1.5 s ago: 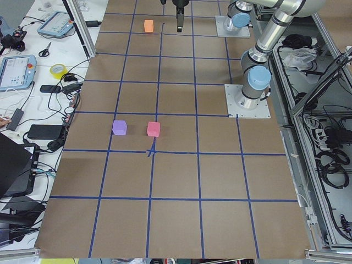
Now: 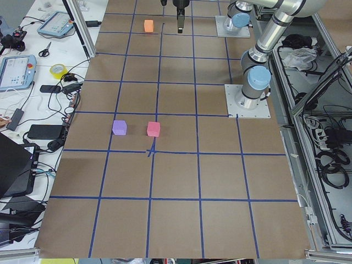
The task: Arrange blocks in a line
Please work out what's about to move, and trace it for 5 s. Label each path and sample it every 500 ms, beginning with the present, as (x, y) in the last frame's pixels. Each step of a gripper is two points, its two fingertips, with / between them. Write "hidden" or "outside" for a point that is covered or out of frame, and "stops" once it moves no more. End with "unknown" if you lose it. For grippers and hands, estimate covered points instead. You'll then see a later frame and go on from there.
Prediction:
robot's right gripper: outside outside outside outside outside (152, 11)/(152, 3) (145, 21)/(146, 14) (145, 25)/(146, 19) (146, 30)/(147, 24) (147, 31)/(148, 26) (144, 29)/(145, 25)

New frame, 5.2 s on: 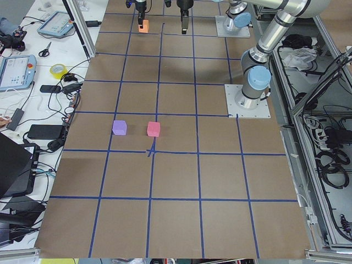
orange block: (144, 26) (143, 40) (143, 53) (143, 55) (143, 56) hidden hidden (143, 56) stops
robot's left gripper: (184, 35)/(182, 23) (183, 35)/(182, 23) (180, 40)/(179, 29) (176, 63)/(175, 50) (166, 82)/(167, 68) (148, 96)/(150, 82) (139, 91)/(141, 77) (135, 77)/(135, 66) (135, 63)/(134, 52) (140, 62)/(139, 52) (141, 59)/(140, 50)
robot's right gripper: (142, 31)/(143, 27) (139, 46)/(140, 41) (141, 57)/(142, 52) (143, 61)/(143, 56) (141, 61)/(142, 53) (143, 47)/(144, 38) (149, 22)/(150, 14) (161, 9)/(161, 1) (165, 6)/outside (166, 2)/outside outside

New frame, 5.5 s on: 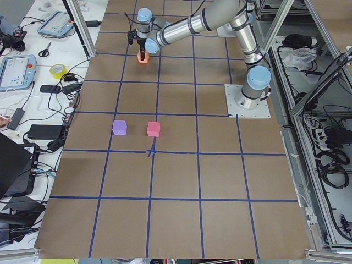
orange block: (143, 56) (140, 59) (138, 68) (137, 89) (135, 110) (135, 121) (134, 127) stops
robot's left gripper: (142, 61)/(142, 51) (143, 60)/(143, 53) (134, 64)/(134, 59) (128, 84)/(128, 79) (133, 114)/(133, 108) (132, 124)/(133, 118) (133, 129)/(134, 122) (134, 131)/(134, 125) (136, 129)/(138, 115) (154, 95)/(154, 81) (165, 47)/(165, 35)

